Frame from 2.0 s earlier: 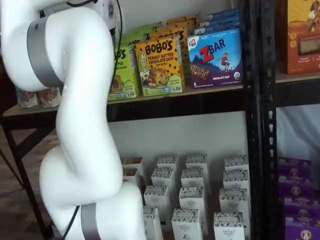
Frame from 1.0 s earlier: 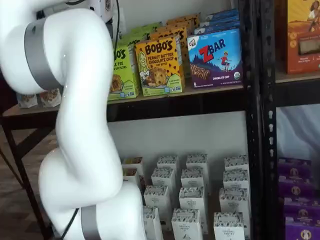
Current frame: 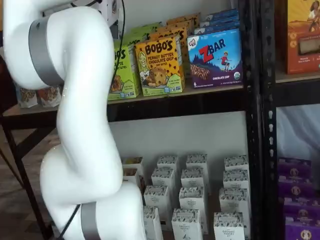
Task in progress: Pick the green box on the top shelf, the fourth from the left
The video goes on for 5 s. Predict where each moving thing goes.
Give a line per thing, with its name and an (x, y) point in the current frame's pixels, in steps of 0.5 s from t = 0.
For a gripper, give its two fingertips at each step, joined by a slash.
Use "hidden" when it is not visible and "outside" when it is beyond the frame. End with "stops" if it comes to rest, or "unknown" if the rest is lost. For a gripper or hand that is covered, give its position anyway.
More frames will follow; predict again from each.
white robot gripper with black fingers: (78, 44)/(115, 39) (82, 44)/(118, 39) (87, 45)/(121, 40) (91, 47)/(123, 43) (94, 49)/(125, 44) (95, 52)/(126, 47) (96, 53)/(126, 48) stops

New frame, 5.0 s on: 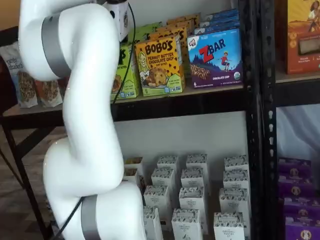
green Bobo's apple pie box: (117, 73) (117, 72) (117, 72) (117, 71) (117, 70) (117, 70) (115, 68) (113, 67) (111, 65) (110, 65) (110, 69)
white robot gripper with black fingers: (98, 54)/(125, 49) (98, 53)/(125, 49) (98, 53)/(124, 48) (98, 52)/(124, 47) (98, 50)/(123, 46) (98, 50)/(123, 46) (95, 49)/(120, 45) (91, 48)/(117, 44) (87, 48)/(113, 44) (84, 49)/(111, 45) (83, 56)/(111, 52)

